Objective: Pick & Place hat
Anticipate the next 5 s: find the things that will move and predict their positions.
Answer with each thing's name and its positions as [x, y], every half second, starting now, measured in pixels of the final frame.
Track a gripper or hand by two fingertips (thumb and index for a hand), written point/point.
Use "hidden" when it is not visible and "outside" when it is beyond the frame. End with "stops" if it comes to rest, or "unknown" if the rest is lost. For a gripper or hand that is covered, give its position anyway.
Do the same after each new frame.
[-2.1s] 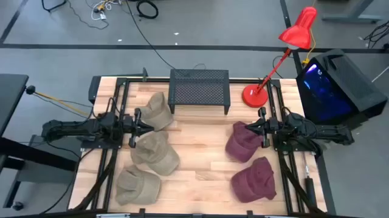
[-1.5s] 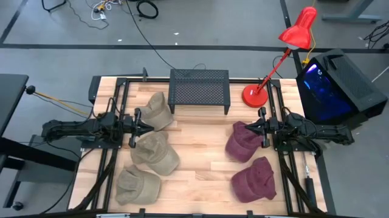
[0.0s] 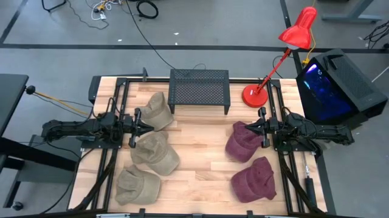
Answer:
robot's left gripper: [154, 128]/[154, 130] [154, 128]/[154, 130] [154, 128]/[154, 130] [154, 128]/[154, 130] [154, 128]/[154, 130] [154, 128]/[154, 130] [154, 128]/[154, 130] [154, 126]/[153, 127] [151, 120]/[151, 120] [152, 114]/[152, 114] [158, 107]/[158, 107]

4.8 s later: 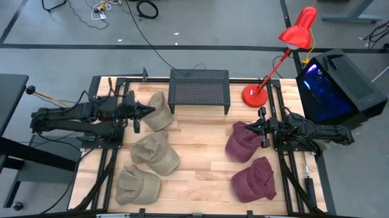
robot's left gripper: [156, 109]/[156, 109] [157, 101]/[157, 101] [155, 92]/[156, 93] [152, 91]/[152, 91] [152, 93]/[152, 93] [148, 98]/[151, 99] [144, 103]/[153, 101] [145, 106]/[155, 102] [149, 108]/[158, 104] [151, 109]/[158, 106] [153, 108]/[156, 107]

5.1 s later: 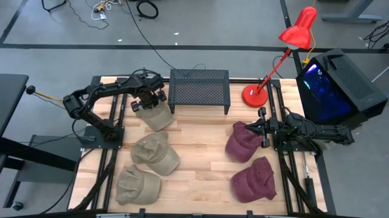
beige baseball cap: [154, 112] [153, 112] [149, 112] [147, 108] [146, 95] [149, 82] [162, 74] [172, 74] [178, 77] [184, 81] [184, 84]
robot's left gripper: [154, 108]/[156, 107] [153, 108]/[154, 107] [151, 108]/[151, 108] [148, 104]/[148, 104] [143, 92]/[143, 92] [146, 80]/[146, 79] [157, 69]/[158, 69] [172, 73]/[173, 72] [181, 76]/[181, 76] [182, 76]/[182, 76] [184, 79]/[185, 79]

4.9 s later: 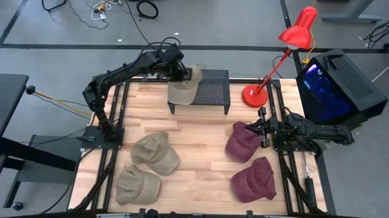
robot's left gripper: [184, 80]/[184, 80] [184, 79]/[184, 79] [184, 79]/[185, 78] [184, 78]/[186, 77] [184, 76]/[187, 76] [182, 75]/[189, 75] [171, 75]/[178, 75] [159, 82]/[168, 84] [157, 96]/[165, 97] [159, 107]/[167, 111] [163, 123]/[165, 131]

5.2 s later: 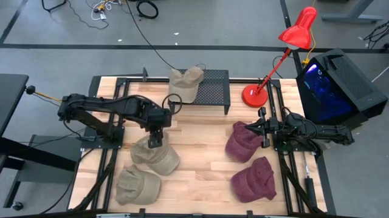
robot's left gripper: [162, 128]/[163, 137] [160, 131]/[161, 140] [152, 134]/[153, 143] [152, 141]/[150, 149] [157, 146]/[152, 154] [159, 146]/[153, 154] [158, 143]/[153, 151] [159, 145]/[154, 152] [156, 149]/[154, 152] [155, 151]/[155, 151] [153, 148]/[153, 149]

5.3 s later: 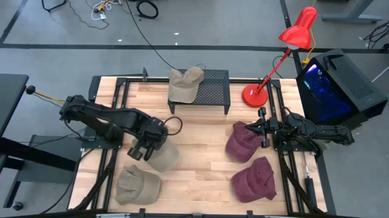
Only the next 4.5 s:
beige baseball cap: [156, 150] [162, 121] [169, 101] [175, 82] [178, 81] [181, 80] [183, 80] stops
human hand: outside outside outside outside outside outside [153, 209]/[138, 205] [153, 209]/[139, 204] [147, 210]/[143, 199] [146, 214]/[128, 213]
robot's left gripper: [153, 145]/[152, 145] [157, 116]/[157, 116] [160, 90]/[159, 91] [170, 73]/[170, 73] [177, 67]/[176, 67] [180, 68]/[179, 68] [181, 69]/[180, 69] [183, 67]/[181, 69] [185, 65]/[183, 67] [181, 61]/[180, 63]

